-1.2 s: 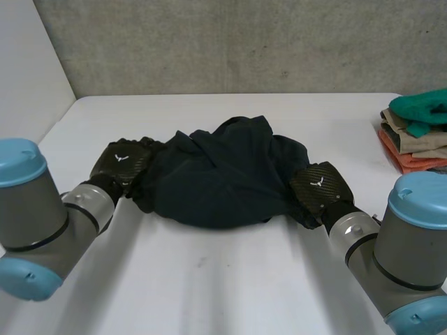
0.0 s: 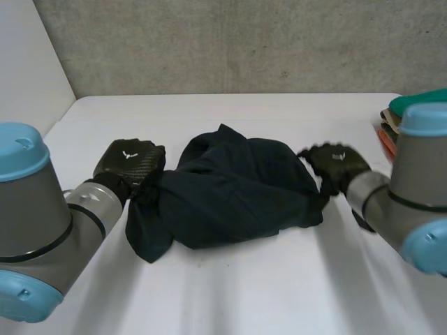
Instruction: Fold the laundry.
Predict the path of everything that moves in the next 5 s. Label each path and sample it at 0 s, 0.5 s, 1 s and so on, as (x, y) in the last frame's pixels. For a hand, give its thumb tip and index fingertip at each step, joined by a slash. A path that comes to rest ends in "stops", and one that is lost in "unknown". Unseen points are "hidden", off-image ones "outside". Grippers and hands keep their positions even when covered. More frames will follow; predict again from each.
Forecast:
black shorts: (223, 192) (227, 187) (237, 180) (251, 182) (261, 200) (257, 191) (260, 182) (272, 196) (271, 207) (259, 201) (244, 193)
left robot hand: (152, 190)/(161, 172) (164, 196)/(175, 177) (184, 209)/(194, 188) (171, 227)/(180, 158) (165, 253)/(175, 205) (168, 224)/(178, 197) (169, 190)/(175, 168) (174, 198)/(180, 178) (170, 202)/(177, 182) (163, 196)/(170, 175) (154, 186)/(160, 163)
right robot hand: (318, 206)/(298, 155) (295, 198)/(284, 162) (283, 126)/(273, 103) (322, 119)/(303, 69) (323, 216)/(301, 165) (297, 238)/(285, 192) (304, 151)/(295, 129) (311, 142)/(303, 105) (329, 199)/(326, 143) (321, 231)/(317, 195) (329, 172)/(322, 151)

